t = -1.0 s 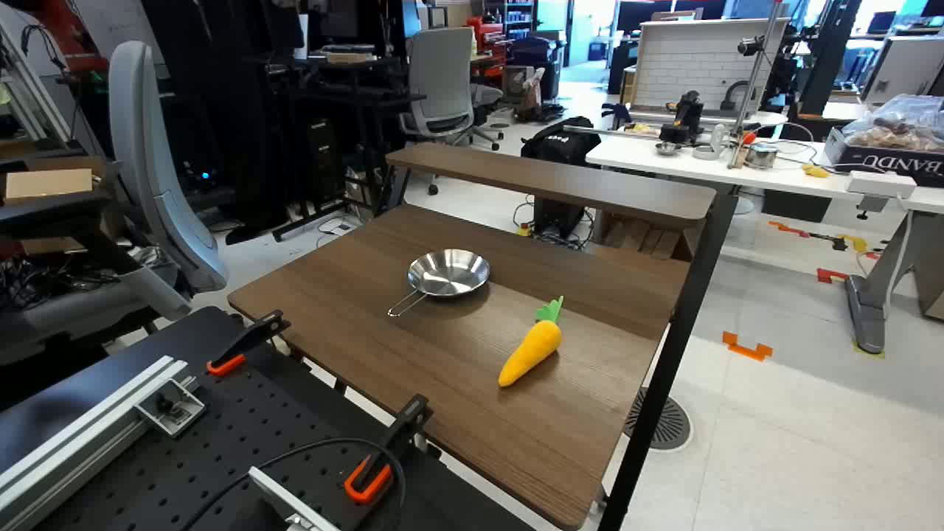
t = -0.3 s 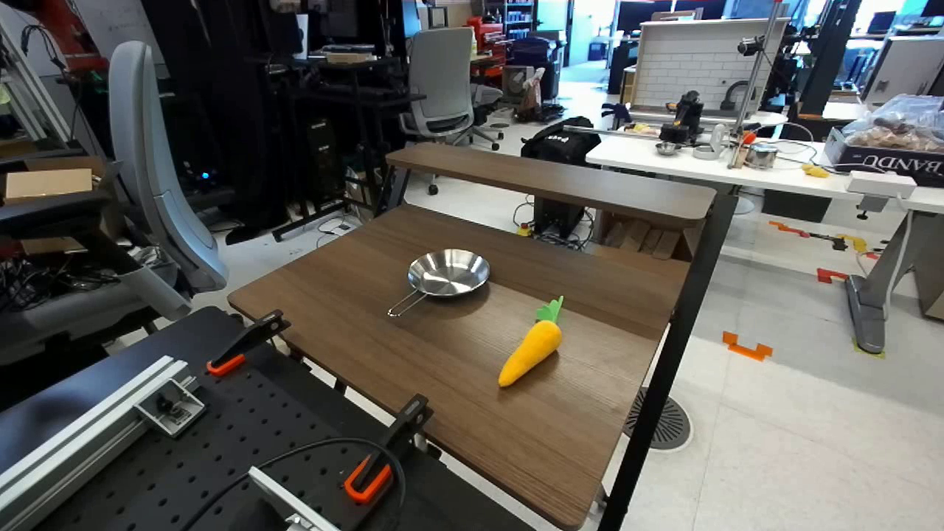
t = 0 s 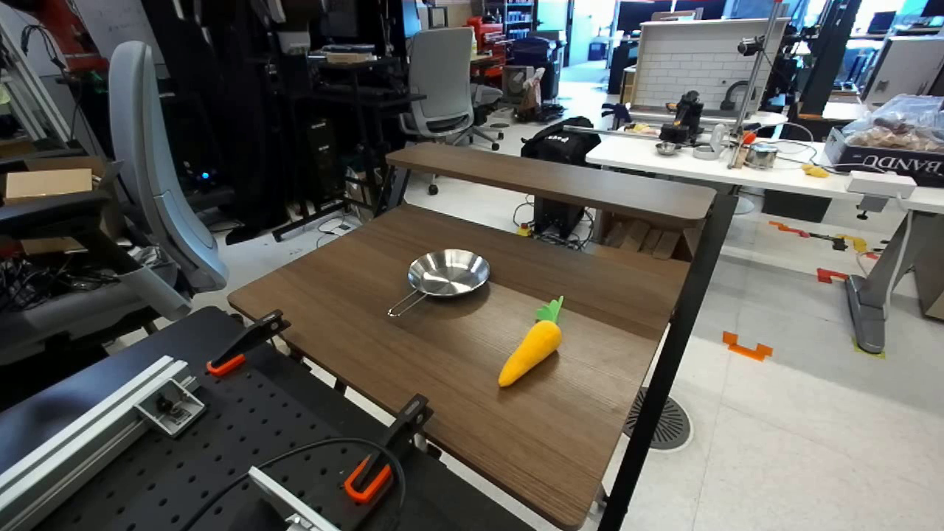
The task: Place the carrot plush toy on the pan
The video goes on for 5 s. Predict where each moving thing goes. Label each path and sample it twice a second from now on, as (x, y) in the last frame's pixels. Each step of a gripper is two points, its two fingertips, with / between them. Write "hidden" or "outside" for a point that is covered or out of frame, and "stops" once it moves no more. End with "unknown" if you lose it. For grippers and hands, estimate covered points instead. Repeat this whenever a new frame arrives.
orange carrot plush toy: (534, 344) (534, 344) (534, 344) (534, 344) (534, 344) (534, 344) (525, 322) (514, 296) (500, 272) (470, 264) (440, 257)
gripper: (297, 86)/(240, 76) (375, 177)/(318, 158) (473, 252)/(416, 224) (529, 302)/(472, 271) (566, 341)/(510, 307) (568, 354)/(515, 323) (554, 357)/(522, 338) (541, 335)/(531, 330) (512, 275)/(506, 272) (468, 256)/(463, 254) (455, 262)/(436, 255)

